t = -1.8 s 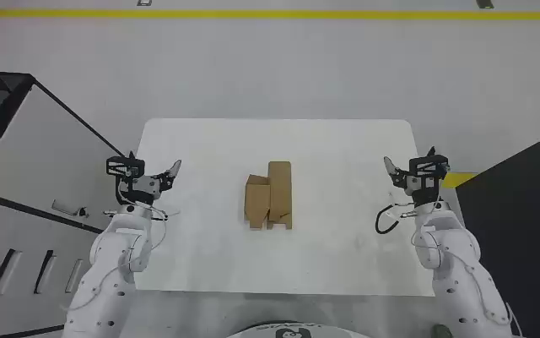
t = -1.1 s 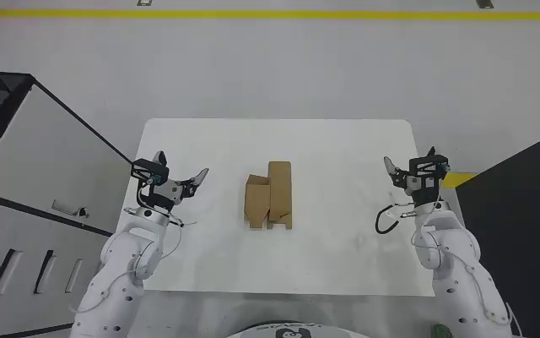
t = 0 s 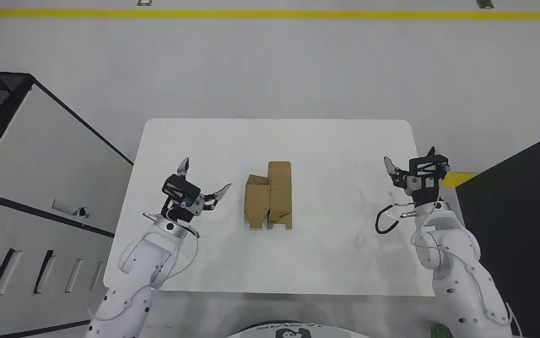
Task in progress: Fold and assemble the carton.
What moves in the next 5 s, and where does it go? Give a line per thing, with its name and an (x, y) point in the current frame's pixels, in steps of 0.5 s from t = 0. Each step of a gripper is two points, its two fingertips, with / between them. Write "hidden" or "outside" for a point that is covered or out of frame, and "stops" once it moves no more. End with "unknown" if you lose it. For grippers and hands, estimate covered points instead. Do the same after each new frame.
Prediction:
robot's left gripper: (184, 157)/(232, 185) (199, 159)/(246, 192) (221, 166)/(258, 202) (244, 185)/(266, 221) (253, 197)/(268, 232) (258, 205)/(262, 239) (255, 201)/(261, 234) (257, 201)/(264, 234) (256, 203)/(261, 228) (259, 205)/(261, 222) (260, 205)/(260, 205)

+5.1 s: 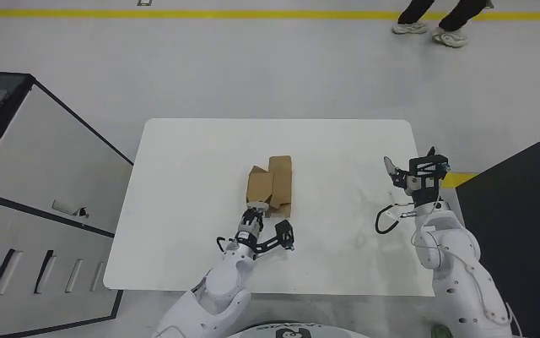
brown cardboard carton: (272, 188) (275, 176) (281, 176) (256, 183) (243, 190) (252, 194) (263, 195) (276, 189) (276, 189) (288, 174) (289, 194)
robot's left gripper: (261, 201)/(261, 201) (265, 180)/(265, 180) (271, 181)/(271, 181) (236, 190)/(236, 190) (224, 194)/(224, 194) (221, 200)/(221, 200) (218, 205)/(219, 205) (230, 197)/(230, 197) (225, 195)/(225, 195) (222, 178)/(222, 179) (220, 191)/(220, 192)

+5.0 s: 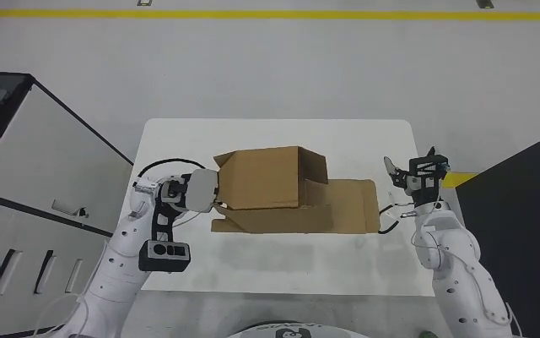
brown cardboard carton: (289, 194) (293, 184) (297, 175) (301, 166) (305, 194) (310, 207) (310, 203) (304, 202) (305, 200) (307, 198) (304, 191)
robot's left gripper: (220, 191)/(220, 192) (237, 207)/(238, 207) (240, 187)/(241, 187) (226, 168)/(227, 168) (220, 177)/(221, 177) (241, 208)/(242, 208) (246, 201)/(246, 202) (257, 199)/(257, 200) (257, 200)/(258, 200) (259, 199)/(260, 199) (268, 189)/(268, 189)
robot's right gripper: (382, 160)/(437, 151) (382, 160)/(437, 151) (382, 160)/(437, 151) (382, 160)/(437, 151) (382, 160)/(437, 151) (382, 160)/(437, 151) (382, 160)/(437, 151) (382, 160)/(437, 151) (378, 162)/(425, 149) (380, 166)/(416, 151) (396, 157)/(395, 153)

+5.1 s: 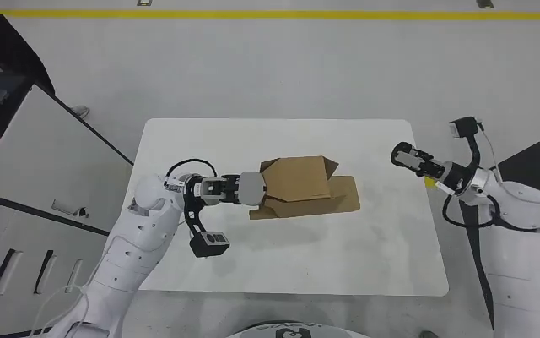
robot's left gripper: (268, 189)/(268, 189) (262, 192)/(262, 192) (263, 192)/(264, 192) (265, 191)/(265, 191) (264, 193)/(265, 193) (263, 194)/(264, 194) (266, 197)/(266, 197) (269, 201)/(269, 201) (272, 200)/(272, 200) (273, 195)/(273, 195) (276, 198)/(276, 198)
robot's right gripper: (395, 157)/(395, 153) (408, 153)/(371, 173) (413, 147)/(361, 183) (406, 141)/(352, 186) (388, 130)/(342, 188) (376, 134)/(334, 194) (368, 132)/(329, 192) (371, 130)/(327, 183) (362, 145)/(321, 191) (360, 156)/(317, 192) (338, 170)/(313, 191)

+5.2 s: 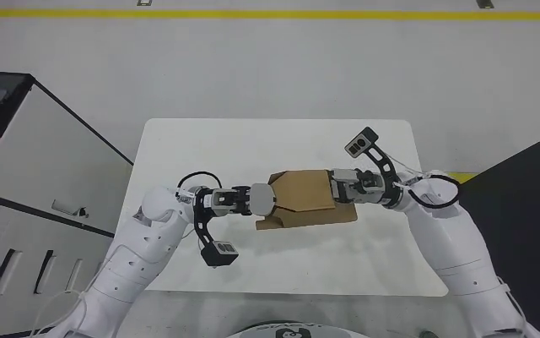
brown cardboard carton: (305, 200) (305, 202) (306, 203) (306, 204) (307, 200) (308, 196) (310, 194) (313, 191) (316, 190) stops
robot's left gripper: (277, 200)/(277, 200) (279, 202)/(279, 202) (280, 203)/(280, 203) (280, 204)/(280, 204) (279, 200)/(279, 200) (260, 185)/(279, 196) (243, 174)/(274, 190) (242, 171)/(265, 183) (259, 169)/(259, 169) (223, 126)/(254, 170) (206, 114)/(244, 168)
robot's right gripper: (331, 176)/(311, 193) (322, 184)/(310, 196) (319, 189)/(310, 198) (318, 191)/(310, 199) (311, 194)/(311, 194) (314, 188)/(314, 188) (316, 184)/(315, 184) (323, 183)/(323, 183) stops

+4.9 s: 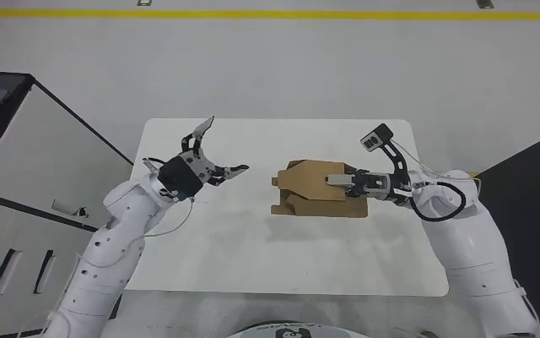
robot's left gripper: (209, 114)/(249, 169) (210, 122)/(243, 173) (221, 136)/(237, 156) (228, 144)/(236, 152) (239, 166)/(236, 154) (248, 173)/(251, 166) (262, 185)/(262, 185) (270, 187)/(270, 187) (273, 186)/(273, 186) (279, 188)/(279, 188) (294, 194)/(294, 194)
robot's right gripper: (324, 182)/(324, 182) (324, 182)/(324, 182) (324, 182)/(324, 182) (324, 182)/(324, 182) (324, 182)/(324, 182) (324, 182)/(324, 182) (322, 182)/(322, 182) (317, 185)/(317, 185) (314, 185)/(314, 185) (310, 187)/(310, 187) (308, 189)/(308, 189)

